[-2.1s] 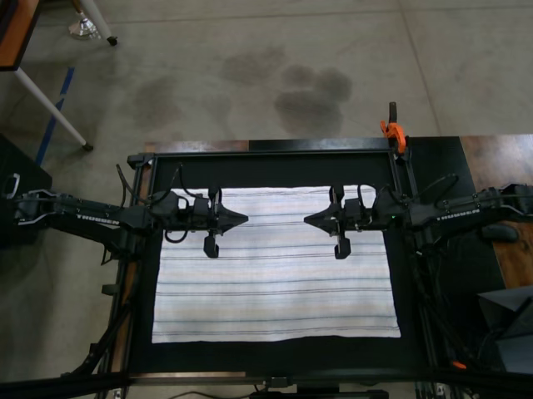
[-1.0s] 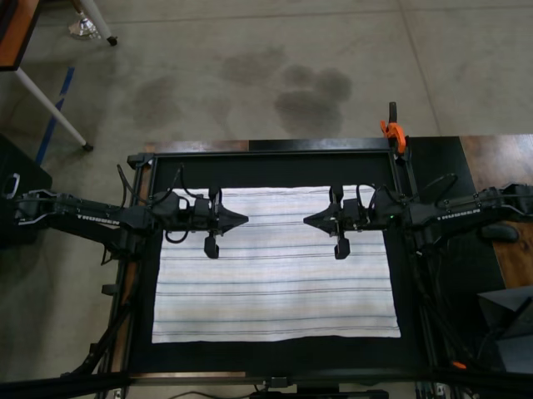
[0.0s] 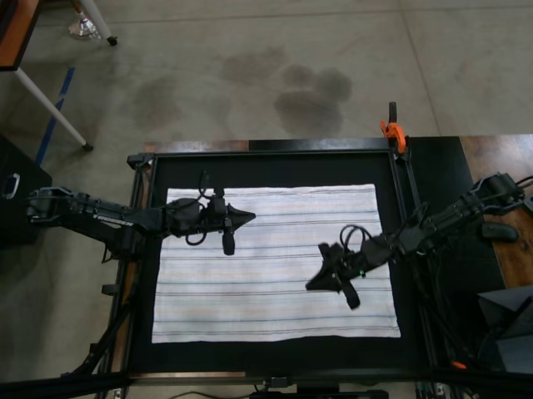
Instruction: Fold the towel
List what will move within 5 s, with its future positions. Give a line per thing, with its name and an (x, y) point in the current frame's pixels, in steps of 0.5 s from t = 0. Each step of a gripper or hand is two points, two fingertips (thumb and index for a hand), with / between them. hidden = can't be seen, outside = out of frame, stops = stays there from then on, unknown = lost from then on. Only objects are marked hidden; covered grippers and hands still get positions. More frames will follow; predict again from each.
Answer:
left gripper: (256, 214)/(256, 217) (257, 196)/(259, 204) (257, 189)/(257, 203) (262, 185)/(261, 200) (266, 182)/(265, 198) (267, 180)/(266, 197) (266, 183)/(265, 195) (265, 186)/(264, 193) stops
right gripper: (306, 286)/(306, 288) (292, 303)/(293, 316) (295, 325)/(296, 339) (291, 331)/(292, 347) (292, 332)/(292, 348) (292, 332)/(293, 348) (291, 332)/(292, 348) (288, 332)/(289, 344) (284, 331)/(285, 339) stops

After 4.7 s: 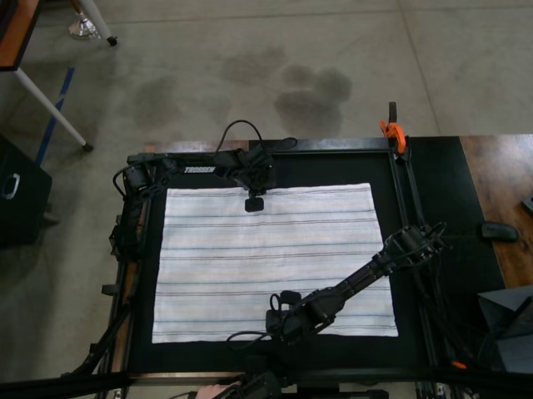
white striped towel: (272, 263) (274, 263) (273, 259) (272, 254) (265, 242) (260, 231) (263, 224) (268, 216) (273, 206) (273, 199) (278, 190)
left gripper: (263, 188)/(263, 191) (263, 188)/(263, 191) (263, 178)/(263, 181) (263, 169)/(262, 172) (250, 157)/(249, 159) (234, 146)/(233, 148) (219, 140)/(218, 142) (205, 137)/(205, 139) (196, 139)/(196, 142) (184, 145)/(184, 147) (187, 149)/(187, 152)
right gripper: (281, 331)/(282, 334) (286, 334)/(287, 337) (288, 324)/(289, 327) (289, 314)/(290, 317) (304, 292)/(304, 295) (321, 265)/(322, 268) (338, 240)/(339, 242) (354, 218)/(354, 221) (365, 200)/(365, 203) (376, 184)/(376, 186) (383, 169)/(383, 172)
human hand: (239, 393)/(239, 383) (239, 393)/(239, 383) (231, 395)/(233, 384) (223, 396)/(226, 384) outside outside outside outside outside outside outside

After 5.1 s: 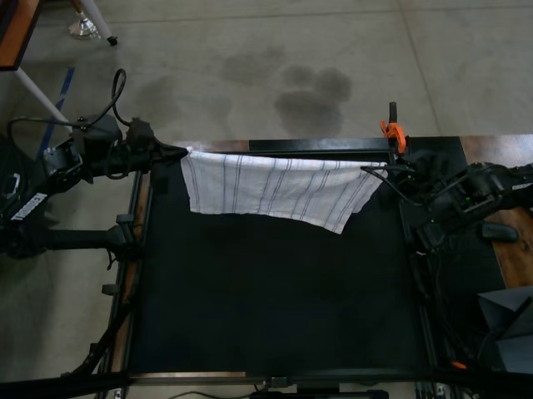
white striped towel: (280, 189) (280, 191) (281, 200) (282, 203) (282, 203) (281, 204) (281, 200) (283, 198) (284, 195) (283, 181) (282, 166)
left gripper: (188, 150)/(188, 153) (189, 154)/(189, 156) (191, 167)/(191, 169) (189, 174)/(189, 177) (186, 178)/(186, 180) (185, 181)/(185, 184) (184, 171)/(184, 174) (192, 169)/(193, 171) (202, 161)/(202, 164) (202, 154)/(202, 156) (202, 146)/(202, 148)
right gripper: (384, 166)/(384, 169) (380, 163)/(380, 165) (376, 169)/(376, 171) (381, 171)/(381, 173) (384, 173)/(384, 176) (381, 179)/(381, 181) (386, 169)/(386, 171) (381, 165)/(381, 168) (371, 158)/(371, 160) (368, 148)/(368, 151) (366, 139)/(365, 141)

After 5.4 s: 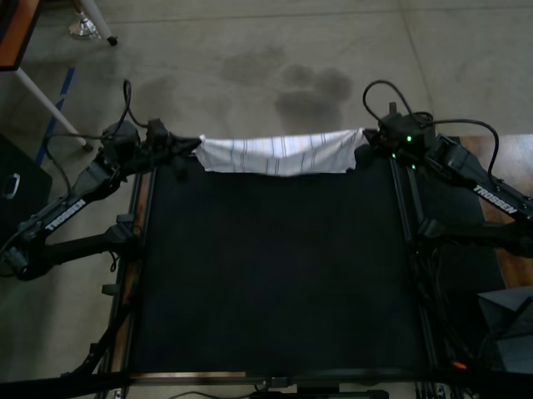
white striped towel: (281, 155) (282, 180) (282, 203) (281, 217) (282, 233) (283, 245) (284, 252) (282, 257) stops
left gripper: (202, 140)/(202, 142) (206, 180)/(206, 182) (210, 218)/(210, 220) (211, 247)/(211, 250) (211, 273)/(210, 275) (208, 291)/(207, 293) (208, 299)/(207, 301) (206, 305)/(201, 309) (210, 293)/(210, 301) (215, 271)/(220, 283) (213, 232)/(213, 243)
right gripper: (363, 131)/(363, 134) (361, 167)/(361, 170) (359, 203)/(359, 206) (358, 237)/(358, 240) (361, 262)/(362, 265) (365, 283)/(366, 285) (362, 297)/(363, 300) (362, 304)/(365, 310) (363, 298)/(367, 309) (364, 290)/(368, 305) (363, 288)/(368, 303)

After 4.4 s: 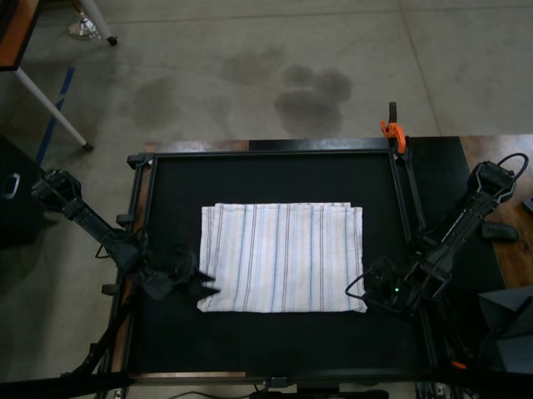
left gripper: (216, 279)/(221, 291) (214, 240)/(215, 251) (213, 207)/(209, 219) (216, 206)/(210, 217) (219, 206)/(213, 214) (215, 208)/(213, 211) (211, 207)/(209, 209) (198, 204)/(197, 206) (197, 209)/(196, 212) (205, 209)/(203, 212) (206, 210)/(204, 213)

